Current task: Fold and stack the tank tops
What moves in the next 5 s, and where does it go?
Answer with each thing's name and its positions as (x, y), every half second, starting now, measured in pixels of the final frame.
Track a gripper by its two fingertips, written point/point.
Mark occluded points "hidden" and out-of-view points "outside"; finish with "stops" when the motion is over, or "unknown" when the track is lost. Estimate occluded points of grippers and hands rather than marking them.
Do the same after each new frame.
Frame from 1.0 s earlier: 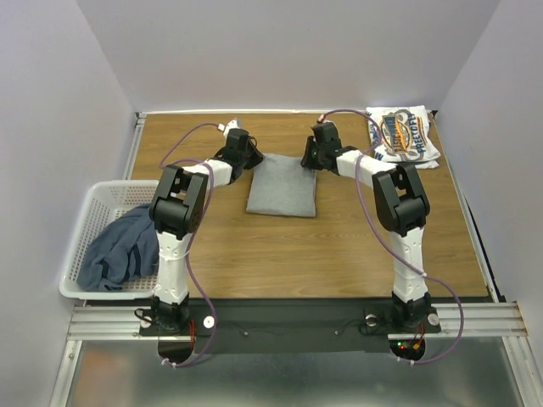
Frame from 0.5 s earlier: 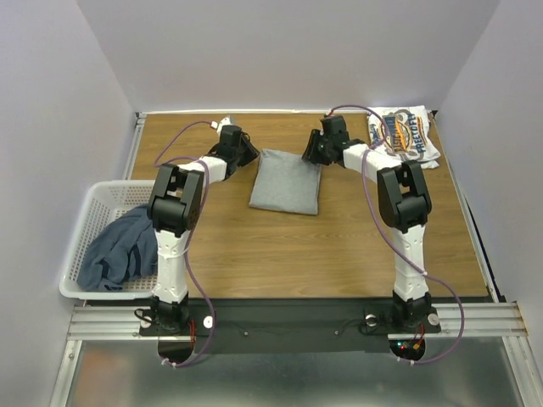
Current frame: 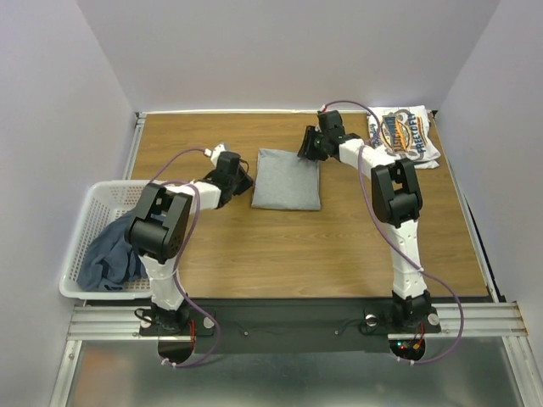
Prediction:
folded gray tank top: (288, 180) (310, 188) (327, 194) (324, 194) (321, 189) (320, 178) (334, 155) (345, 143) (360, 134) (372, 128) (377, 124)
robot's left gripper: (250, 183)/(253, 181) (305, 219)/(307, 218) (316, 227)/(320, 226) (306, 218)/(311, 217) (292, 210)/(296, 210) (266, 192)/(271, 191) (255, 186)/(260, 185) (254, 189)/(259, 189) (255, 192)/(260, 191) stops
robot's right gripper: (297, 155)/(306, 157) (298, 146)/(319, 150) (353, 183)/(376, 194) (345, 205)/(364, 220) (347, 200)/(356, 207) (347, 168)/(348, 168) (359, 128)/(360, 128) (370, 116)/(371, 116) (385, 110)/(386, 110) (392, 101)/(393, 100) (394, 100)/(394, 99)

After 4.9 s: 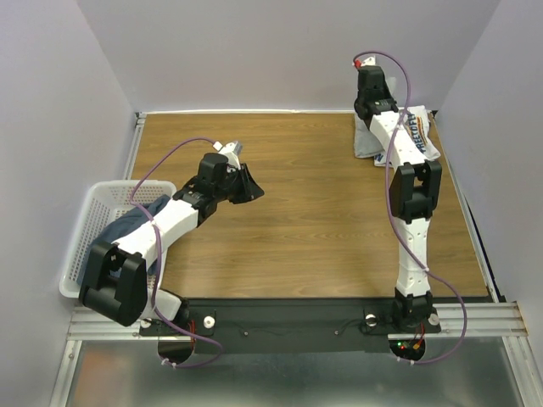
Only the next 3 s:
folded gray tank top: (377, 125) (381, 123) (391, 127) (400, 136) stops
robot's right gripper: (394, 99)/(394, 99) (398, 94)/(399, 94) (410, 100)/(410, 100) (411, 118)/(433, 112) (403, 109)/(431, 107) (360, 106)/(389, 109) (297, 192)/(326, 189)

